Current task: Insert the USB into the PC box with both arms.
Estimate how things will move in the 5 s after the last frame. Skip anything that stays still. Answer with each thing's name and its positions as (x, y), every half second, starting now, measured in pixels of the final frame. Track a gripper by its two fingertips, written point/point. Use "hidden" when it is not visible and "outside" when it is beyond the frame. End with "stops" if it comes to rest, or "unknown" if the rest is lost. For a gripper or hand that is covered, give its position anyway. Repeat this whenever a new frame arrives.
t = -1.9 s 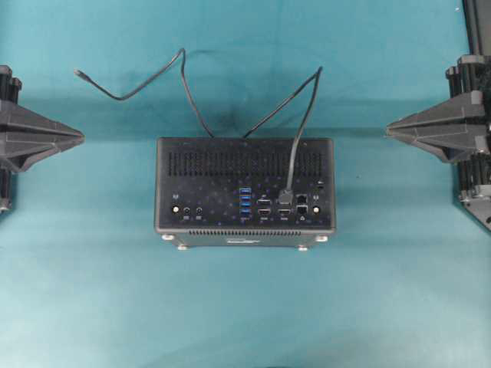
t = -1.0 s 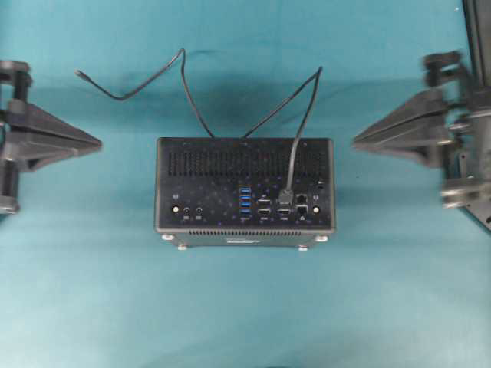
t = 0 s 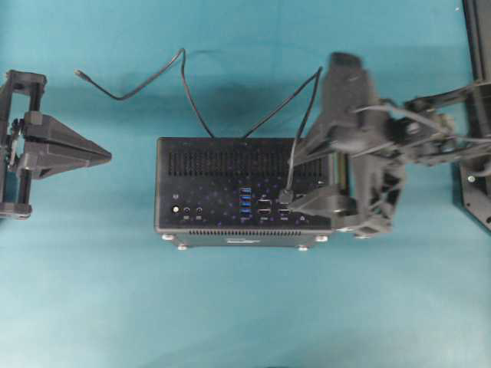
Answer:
black USB cable plug: (285, 197) (285, 197) (285, 197) (284, 195) (268, 188) (250, 189) hidden hidden hidden hidden hidden
robot's right gripper: (293, 212)/(293, 160) (286, 208)/(287, 166) (284, 208)/(284, 172) (286, 196)/(286, 188) (271, 188)/(271, 183) (253, 184)/(253, 178) (246, 172)/(246, 167) (244, 174)/(244, 168) (244, 177)/(244, 171) (246, 181)/(246, 176) (248, 187)/(248, 181)

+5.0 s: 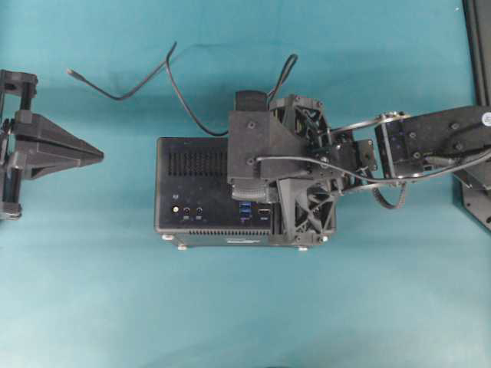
robot's right gripper: (248, 187)/(248, 181) (251, 191)/(251, 185) (251, 191)/(251, 186) (250, 185)/(251, 180) (249, 195)/(249, 190) (247, 204)/(248, 183) (249, 223)/(249, 177) (247, 204)/(247, 164) (246, 188)/(246, 179) (246, 196)/(246, 188) (246, 186)/(246, 178)

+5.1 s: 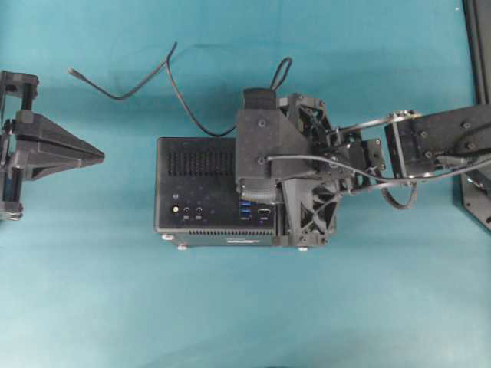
robot's right gripper: (247, 187)/(247, 180) (250, 196)/(250, 188) (250, 181)/(250, 174) (253, 193)/(253, 185) (249, 185)/(250, 177) (250, 194)/(251, 186) (250, 190)/(251, 182) (250, 191)/(251, 182) (254, 200)/(257, 165) (276, 194)/(278, 154) (320, 183)/(322, 142)

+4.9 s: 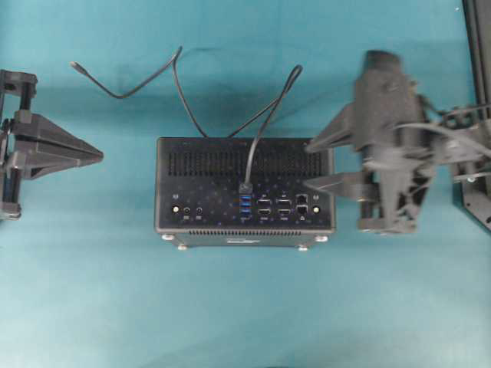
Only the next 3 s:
robot's left gripper: (106, 156)/(105, 159) (86, 155)/(86, 159) (76, 154)/(76, 157) (55, 155)/(54, 158) (60, 156)/(60, 160) stops
robot's right gripper: (312, 186)/(314, 144) (338, 180)/(339, 140) (362, 174)/(362, 133) (391, 169)/(390, 129) (415, 172)/(410, 133) (421, 172)/(415, 133) (422, 172)/(416, 133)

